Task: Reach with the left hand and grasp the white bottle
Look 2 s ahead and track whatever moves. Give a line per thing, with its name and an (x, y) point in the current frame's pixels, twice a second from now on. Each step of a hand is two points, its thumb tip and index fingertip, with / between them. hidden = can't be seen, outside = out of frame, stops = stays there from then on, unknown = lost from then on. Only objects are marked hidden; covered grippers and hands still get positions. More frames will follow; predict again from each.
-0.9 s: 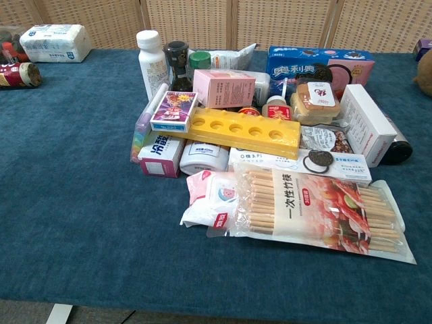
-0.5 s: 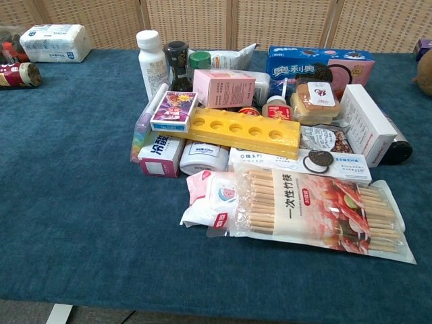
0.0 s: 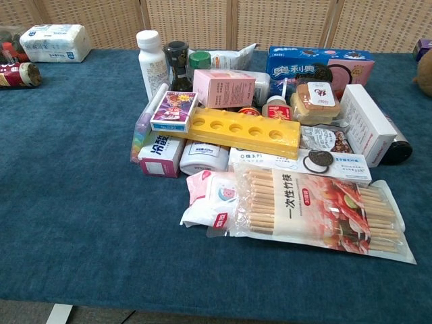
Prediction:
white bottle: (154, 69) (154, 69) (154, 69) (155, 70) (109, 64)
clear pack of rainbow highlighters: (149, 124) (149, 124) (149, 124) (147, 126) (139, 138)
left robot hand: outside (41, 80)/(51, 36) (128, 67)/(126, 40) (164, 62)/(159, 44) (119, 26)/(107, 16)

